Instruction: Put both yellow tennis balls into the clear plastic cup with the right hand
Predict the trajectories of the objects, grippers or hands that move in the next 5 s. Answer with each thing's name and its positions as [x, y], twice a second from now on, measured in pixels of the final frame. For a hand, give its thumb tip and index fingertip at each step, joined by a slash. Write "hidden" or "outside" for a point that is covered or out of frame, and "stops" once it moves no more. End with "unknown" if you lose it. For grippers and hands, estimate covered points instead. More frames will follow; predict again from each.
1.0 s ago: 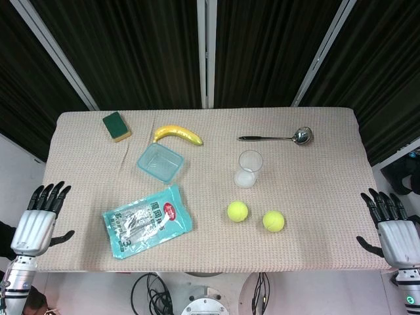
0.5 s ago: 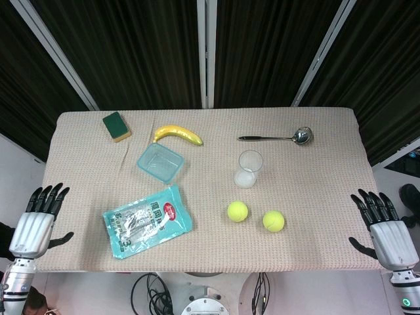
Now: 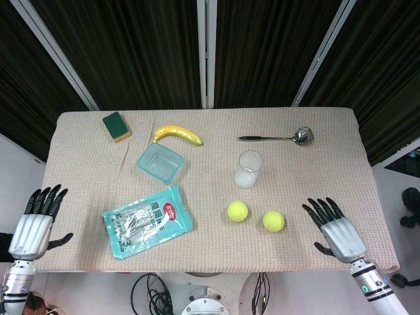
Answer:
yellow tennis ball: [274, 221] [274, 221] [274, 224] [282, 202] [273, 172] [259, 158] [249, 163] [246, 176] stops
left robot hand: [72, 234]/[67, 189] [66, 236]/[61, 191] [63, 237]/[57, 192] [64, 237]/[59, 193] [62, 237]/[57, 191] [60, 233]/[54, 188] [59, 232]/[54, 187] [62, 232]/[56, 188] [62, 234]/[56, 190] [58, 235]/[51, 190] [55, 235]/[47, 191]
right robot hand: [314, 243]/[303, 205] [285, 238]/[272, 203] [276, 235]/[265, 213] [286, 214]/[275, 189] [277, 184]/[267, 158] [262, 170]/[253, 141] [253, 177]/[240, 136] [244, 203]/[225, 167] [253, 229]/[230, 200] [249, 226]/[229, 197] [243, 222]/[227, 200]

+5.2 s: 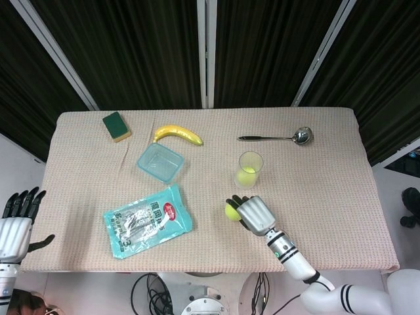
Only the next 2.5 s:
yellow tennis ball: [235, 211] [240, 183] [257, 157] [252, 163] [249, 168] [249, 168]
right robot hand: [240, 220]/[226, 201] [244, 196]/[232, 171] [259, 169]/[252, 144] [260, 174]/[255, 142] [297, 196]/[296, 155] [345, 224]/[347, 184]

